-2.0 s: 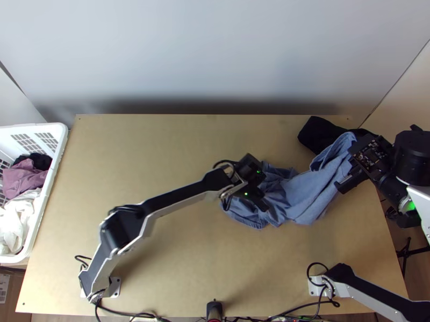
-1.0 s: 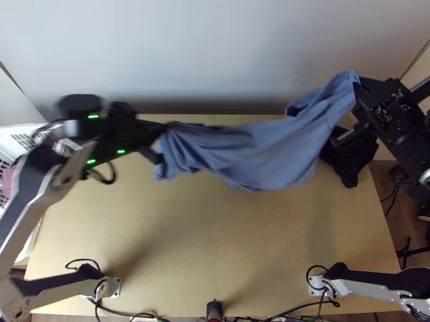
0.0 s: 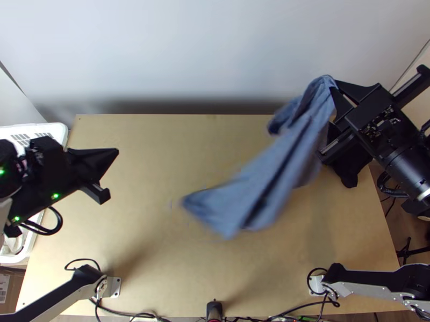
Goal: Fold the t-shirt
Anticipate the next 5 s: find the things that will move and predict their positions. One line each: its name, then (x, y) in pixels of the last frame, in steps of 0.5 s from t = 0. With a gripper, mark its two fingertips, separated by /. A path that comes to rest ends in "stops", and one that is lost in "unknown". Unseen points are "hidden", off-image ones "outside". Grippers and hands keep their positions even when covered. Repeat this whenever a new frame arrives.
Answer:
blue t-shirt: (270, 173) (284, 168) (279, 163) (281, 160) (294, 158) (297, 156) (296, 157) (296, 157) (295, 156) (277, 145) (243, 142)
robot's left gripper: (121, 150)/(122, 151) (152, 159)/(162, 167) (176, 159)/(194, 176) (211, 176)/(227, 196) (251, 184)/(266, 206) (252, 174)/(267, 196) (243, 167)/(258, 188) (260, 190)/(262, 192) (249, 176)/(249, 176) (187, 129)/(187, 129) (126, 107)/(126, 107)
robot's right gripper: (329, 78)/(329, 77) (327, 76)/(327, 76) (304, 66)/(304, 65) (304, 54)/(304, 54) (344, 51)/(345, 51) (354, 53)/(355, 53) (354, 54)/(354, 54) (351, 55)/(351, 54) (355, 55)/(356, 54) (382, 44)/(383, 44) (360, 48)/(361, 47)

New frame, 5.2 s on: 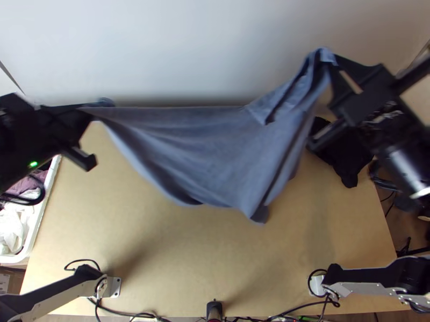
blue t-shirt: (226, 145) (223, 157) (220, 169) (210, 189) (198, 205) (200, 195) (202, 183) (202, 176) (203, 179) (203, 184) (203, 184)
robot's left gripper: (103, 104)/(103, 104) (22, 98)/(22, 98) outside (28, 168)/(28, 168) (92, 159)/(92, 159) (124, 132)/(124, 132) (135, 116)/(135, 116) (137, 113)/(137, 113) (145, 122)/(145, 122) (148, 129)/(148, 129) (137, 132)/(152, 135)
robot's right gripper: (326, 49)/(326, 48) (303, 37)/(304, 36) (409, 46)/(410, 45) (374, 125)/(375, 124) (282, 146)/(283, 145) (264, 114)/(264, 114) (267, 103)/(268, 103) (264, 98)/(264, 98) (252, 110)/(252, 110) (249, 119)/(249, 119) (247, 117)/(267, 101)

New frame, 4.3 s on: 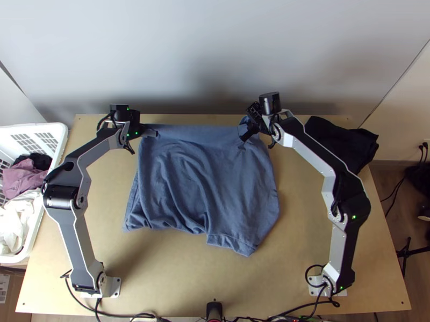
blue t-shirt: (203, 184) (203, 184) (204, 184) (204, 184) (204, 184) (204, 184) (202, 185) (196, 188) (191, 189) stops
robot's left gripper: (147, 128)/(147, 128) (141, 123)/(153, 125) (124, 160)/(141, 166) (123, 201)/(138, 209) (124, 215)/(138, 223) (130, 223)/(130, 223) (116, 229)/(116, 229) (100, 236)/(100, 236) (88, 221)/(102, 230) (126, 197)/(143, 207) (150, 196)/(165, 207)
robot's right gripper: (249, 118)/(249, 118) (244, 120)/(259, 108) (260, 127)/(281, 110) (266, 148)/(288, 130) (266, 155)/(288, 136) (265, 155)/(287, 136) (262, 158)/(283, 138) (245, 196)/(259, 173) (242, 215)/(254, 191) (262, 216)/(277, 197) (263, 220)/(277, 202)

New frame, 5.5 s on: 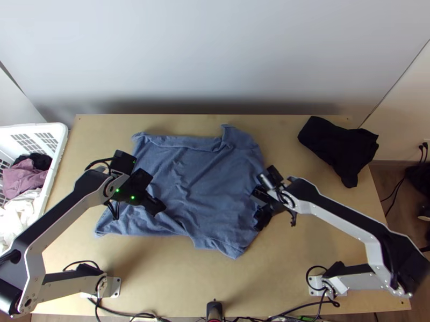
robot's left gripper: (151, 200)/(166, 211) (147, 205)/(163, 216) (145, 211)/(160, 222) (147, 211)/(162, 223) (149, 208)/(164, 220) (149, 208)/(164, 219) (147, 208)/(162, 220) (146, 208)/(162, 220) (145, 208)/(161, 220) (143, 207)/(159, 219) (115, 212)/(132, 224)
robot's right gripper: (254, 217)/(258, 210) (238, 194)/(238, 194) (209, 186)/(209, 186) (210, 190)/(221, 171) (244, 212)/(256, 193) (241, 229)/(251, 208) (229, 234)/(236, 212) (230, 216)/(230, 215) (241, 181)/(241, 181) (253, 189)/(263, 176) (252, 205)/(265, 184)

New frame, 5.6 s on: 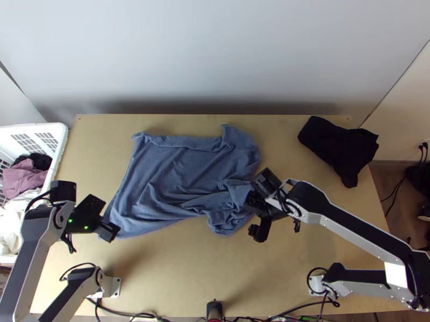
robot's left gripper: (103, 220)/(121, 231) (97, 225)/(116, 235) (99, 227)/(117, 236) (101, 225)/(120, 234) (102, 224)/(121, 233) (101, 222)/(120, 231) (101, 223)/(119, 231) (102, 225)/(115, 231) (104, 227)/(104, 227) (95, 226)/(109, 232) (106, 232)/(109, 233)
robot's right gripper: (247, 231)/(255, 206) (242, 238)/(248, 212) (226, 245)/(230, 219) (225, 244)/(229, 220) (228, 229)/(230, 221) (234, 218)/(234, 218) (236, 215)/(236, 215) (237, 215)/(237, 215) (241, 214)/(241, 214) (246, 215)/(246, 215) (248, 215)/(248, 215)

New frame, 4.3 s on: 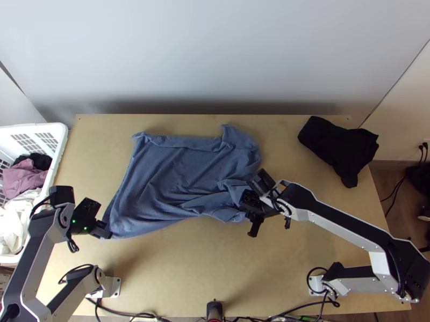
blue t-shirt: (185, 181) (187, 182) (188, 182) (189, 183) (188, 186) (189, 193) (191, 197) stops
robot's left gripper: (99, 225)/(106, 229) (99, 230)/(110, 235) (107, 229)/(107, 229) (101, 225)/(101, 225) (93, 220)/(93, 220) (88, 224)/(88, 224) (105, 238)/(105, 238) (87, 217)/(103, 221) (96, 170)/(115, 173) (124, 146)/(142, 150) (134, 136)/(151, 140)
robot's right gripper: (245, 214)/(245, 214) (246, 215)/(246, 215) (253, 219)/(253, 219) (267, 233)/(267, 233) (277, 237)/(277, 237) (284, 249)/(284, 249) (277, 260)/(277, 260) (263, 246)/(268, 219) (252, 197)/(263, 174) (242, 178)/(255, 159) (243, 182)/(256, 163)

